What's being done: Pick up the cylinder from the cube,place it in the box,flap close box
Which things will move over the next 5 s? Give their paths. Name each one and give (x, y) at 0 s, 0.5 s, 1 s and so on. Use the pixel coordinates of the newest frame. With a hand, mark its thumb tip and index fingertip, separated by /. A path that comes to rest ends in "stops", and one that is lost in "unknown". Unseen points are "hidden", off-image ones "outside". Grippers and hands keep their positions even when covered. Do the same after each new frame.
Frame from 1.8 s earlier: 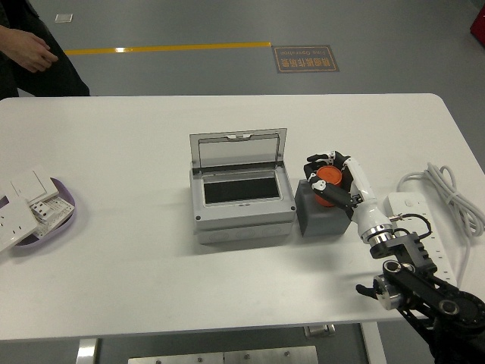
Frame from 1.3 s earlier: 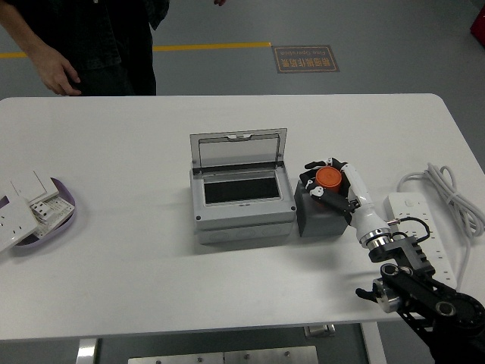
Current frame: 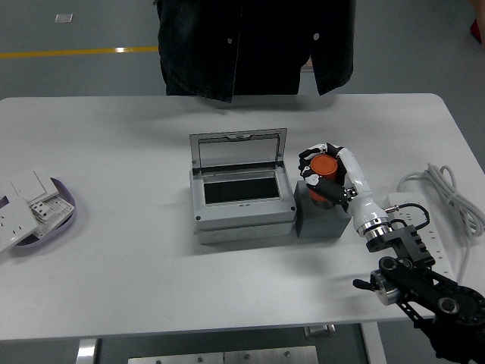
orange cylinder: (322, 178) (259, 168) (220, 190) (231, 186) (236, 187) (232, 191) (227, 194) stops
transparent hinged box lid: (238, 149) (238, 149) (238, 149) (238, 149) (238, 149) (238, 148) (238, 148) (238, 149) (238, 150) (238, 153) (239, 166)
white and black robot hand: (304, 171)/(299, 156) (236, 174)/(227, 162) (197, 204)/(189, 194) (212, 198)/(204, 186) (216, 199)/(207, 186) (209, 198)/(206, 177) (213, 183)/(215, 161) (199, 147)/(201, 124) (193, 130)/(196, 108) (206, 150)/(209, 129) (212, 169)/(214, 146)
human hand on the left: outside outside outside outside outside outside outside outside (210, 128)/(191, 166) (211, 131)/(191, 164) (198, 117)/(180, 148)
human hand on the right: outside (480, 93)/(483, 111) outside outside outside outside outside outside (262, 124)/(287, 167) (262, 126)/(288, 168) (250, 119)/(272, 153)

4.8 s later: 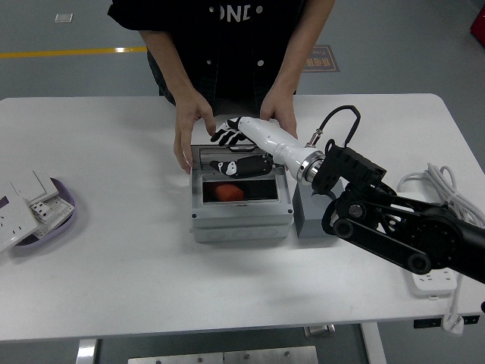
transparent hinged box lid: (238, 158) (240, 178) (240, 186) stops
white and black robot hand: (209, 163)/(211, 140) (217, 177)/(218, 154) (258, 140)/(261, 116) (310, 104)/(311, 82) (326, 103)/(323, 82) (336, 104)/(334, 85) (350, 103)/(348, 83) (360, 103)/(359, 83) (364, 102)/(363, 83) (359, 105)/(358, 87) (352, 112)/(352, 96)
human hand on the left: (212, 134)/(191, 165) (176, 91)/(164, 123) outside outside outside outside outside outside outside outside outside
human hand on the right: (262, 127)/(288, 168) (231, 107)/(247, 131) outside outside outside outside outside outside outside outside outside

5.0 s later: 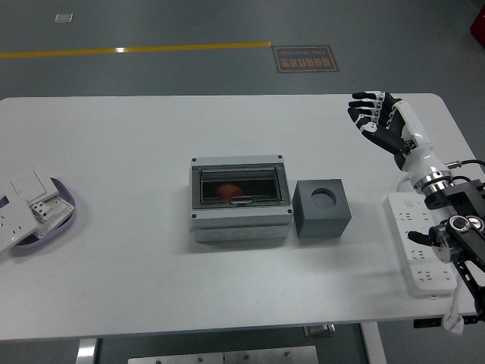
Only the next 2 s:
white and black robot hand: (352, 112)/(352, 96) (373, 102)/(373, 82) (381, 96)/(381, 77) (377, 97)/(375, 78) (371, 111)/(368, 95)

